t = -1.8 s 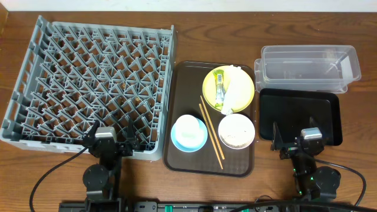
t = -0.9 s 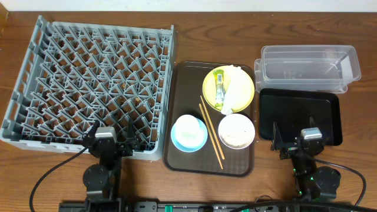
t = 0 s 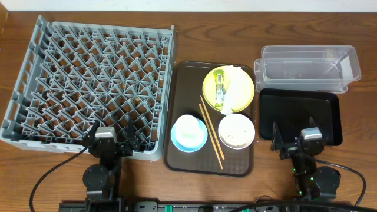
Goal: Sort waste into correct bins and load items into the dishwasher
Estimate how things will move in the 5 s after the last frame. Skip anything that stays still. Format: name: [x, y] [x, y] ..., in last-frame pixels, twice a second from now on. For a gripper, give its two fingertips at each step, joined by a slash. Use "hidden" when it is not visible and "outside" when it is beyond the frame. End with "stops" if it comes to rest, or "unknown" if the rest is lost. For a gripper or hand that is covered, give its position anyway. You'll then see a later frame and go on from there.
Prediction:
green and yellow snack wrapper: [219, 89] [219, 89] [219, 89] [219, 89] [219, 89] [219, 89] [219, 89] [219, 89] [219, 89] [221, 88] [229, 83]
robot's right gripper: [275, 122]/[308, 119] [275, 122]/[308, 118] [277, 120]/[311, 116] [281, 116]/[316, 113] [283, 100]/[317, 99] [278, 98]/[309, 97] [259, 85]/[287, 82] [235, 80]/[257, 78] [225, 85]/[247, 85] [224, 91]/[238, 92] [236, 85]/[236, 85]

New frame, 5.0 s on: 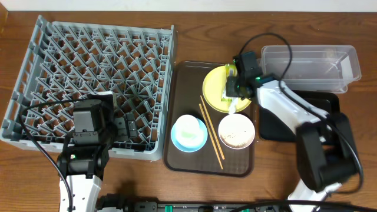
green and yellow snack wrapper: [229, 83] [281, 46] [281, 65] stops
white paper napkin: [237, 88] [287, 61] [299, 76] [303, 74] stops
pale pink bowl: [236, 131] [236, 131] [236, 131] [236, 131] [236, 131] [237, 130] [237, 128] [237, 126] [235, 125] [250, 111] [268, 108]
robot's right gripper: [236, 85]/[236, 85] [290, 57]/[290, 57] [289, 41]/[307, 54] [236, 99]/[257, 96] [217, 131]/[232, 125] [216, 136]/[221, 133] [219, 129]/[226, 127] [215, 129]/[226, 125] [218, 130]/[218, 130] [227, 114]/[227, 114] [258, 99]/[258, 99]

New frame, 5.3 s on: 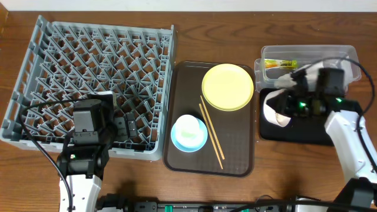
pale pink bowl: [279, 108] [277, 110] [302, 108] [300, 105] [286, 103] [266, 103] [237, 74] [224, 87] [221, 87] stops
rice and food scraps: [282, 113] [285, 122] [293, 123] [299, 124] stops
white cup: [188, 130] [188, 130] [188, 130] [188, 130] [188, 130] [188, 130] [188, 130] [188, 130] [188, 130] [193, 127] [196, 108]
robot's left gripper: [103, 117]/[132, 115] [103, 117]/[132, 115] [103, 117]/[132, 115] [103, 117]/[132, 116] [103, 117]/[132, 116] [103, 117]/[132, 116] [103, 117]/[132, 116] [103, 117]/[132, 116] [103, 117]/[132, 116] [103, 117]/[132, 116] [112, 111]/[140, 112]
robot's right gripper: [268, 102]/[268, 102] [277, 103]/[277, 103] [305, 102]/[305, 102] [301, 99]/[301, 99] [289, 97]/[289, 97] [260, 100]/[260, 100] [224, 84]/[224, 84] [211, 97]/[216, 95] [198, 111]/[207, 105] [198, 125]/[198, 125] [211, 89]/[211, 89]

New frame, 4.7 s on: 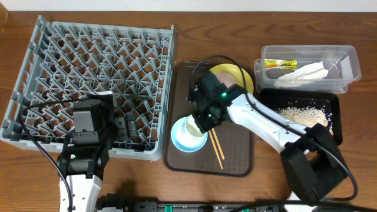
white cup: [197, 124] [196, 97] [191, 89] [180, 106] [173, 112] [170, 110] [156, 104] [142, 99] [122, 95] [109, 109] [111, 117]
robot's left gripper: [103, 117]/[132, 116] [128, 96]/[154, 102] [158, 83]/[173, 109] [167, 92]/[175, 124] [169, 96]/[175, 128] [169, 98]/[174, 125] [169, 98]/[173, 122] [151, 87]/[164, 102] [107, 102]/[128, 102] [98, 117]/[119, 114] [100, 120]/[127, 115]
robot's right gripper: [199, 124]/[199, 124] [217, 74]/[217, 74] [195, 83]/[195, 83] [179, 102]/[179, 102] [172, 108]/[172, 108] [170, 104]/[170, 104] [169, 105]/[169, 103] [199, 82]/[205, 79] [237, 89]/[250, 88] [251, 83]/[265, 81] [250, 84]/[266, 82]

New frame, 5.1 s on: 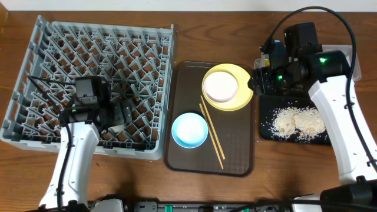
light blue bowl: [190, 130] [190, 130] [190, 130] [190, 130] [190, 130] hidden hidden [142, 68] [130, 61] [126, 66] [115, 73]
robot's left gripper: [99, 117]/[127, 111] [123, 96]/[153, 97] [197, 117]/[218, 131] [201, 134]/[214, 142] [196, 128]/[209, 134] [205, 136]/[211, 140] [209, 131]/[210, 131] [176, 81]/[177, 81] [137, 56]/[138, 56] [128, 61]/[128, 60] [97, 66]/[97, 60]
robot's right gripper: [249, 85]/[268, 82] [258, 81]/[288, 83] [277, 78]/[307, 88] [277, 79]/[306, 89] stops

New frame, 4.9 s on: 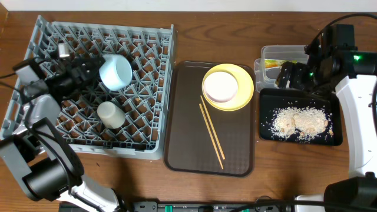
pale pink bowl: [220, 87] [220, 87] [220, 87] [220, 87] [220, 87] [220, 87] [220, 87] [216, 83] [189, 58] [161, 48] [141, 54]
robot's left gripper: [103, 64]/[103, 60] [81, 70]/[80, 62] [110, 52]/[115, 44] [152, 56]/[169, 53] [177, 57]/[201, 69] [219, 80]/[235, 98] [228, 99]/[233, 105] [229, 98]/[230, 98] [201, 57]/[202, 58] [161, 43]/[162, 43] [140, 45]/[141, 42]
robot's right gripper: [277, 81]/[306, 90] [277, 82]/[306, 91] [277, 82]/[306, 91] [277, 83]/[307, 92] [287, 87]/[318, 97] [298, 88]/[329, 101] stops

